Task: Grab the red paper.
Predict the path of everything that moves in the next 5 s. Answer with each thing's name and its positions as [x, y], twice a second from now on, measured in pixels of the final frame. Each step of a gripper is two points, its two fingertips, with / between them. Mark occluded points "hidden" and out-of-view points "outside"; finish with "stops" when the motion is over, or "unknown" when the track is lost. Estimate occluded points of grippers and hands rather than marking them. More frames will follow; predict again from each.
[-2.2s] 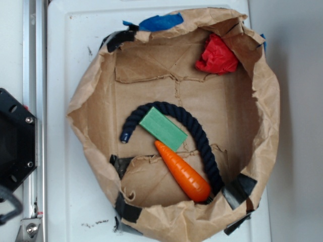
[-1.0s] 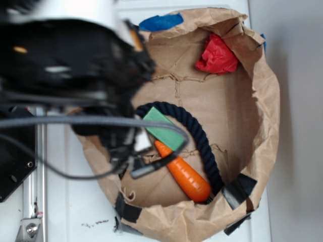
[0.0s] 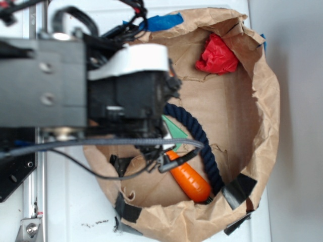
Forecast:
black robot gripper: [149, 78]/[154, 144] [173, 64]/[179, 124] [193, 62]/[197, 119] [203, 80]/[201, 139] [189, 91]/[194, 149] [175, 71]/[187, 126] [176, 51]/[187, 107] [187, 49]/[197, 104] [189, 53]/[202, 105] [187, 52]/[203, 104] [186, 55]/[204, 107]

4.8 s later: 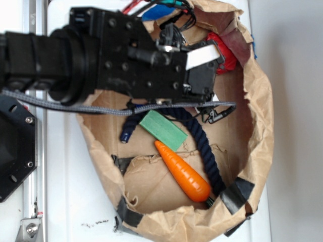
crumpled red paper: [217, 55] [217, 55] [217, 55] [217, 55] [217, 55] [217, 55] [217, 55] hidden [221, 60] [215, 72] [196, 109]
dark blue rope: [181, 133] [181, 133] [181, 133] [174, 138] stops
green block: [164, 129] [164, 129] hidden hidden [153, 131] stops
orange toy carrot: [185, 174] [185, 174] [185, 174] [179, 181] stops
black robot gripper: [187, 52]/[203, 103] [185, 63]/[205, 115] [183, 88]/[202, 139] [161, 87]/[182, 140] [145, 58]/[169, 115] [197, 34]/[208, 86] [212, 38]/[219, 90] [214, 42]/[221, 84] [213, 46]/[219, 78] [206, 59]/[213, 90] [186, 94]/[191, 126]

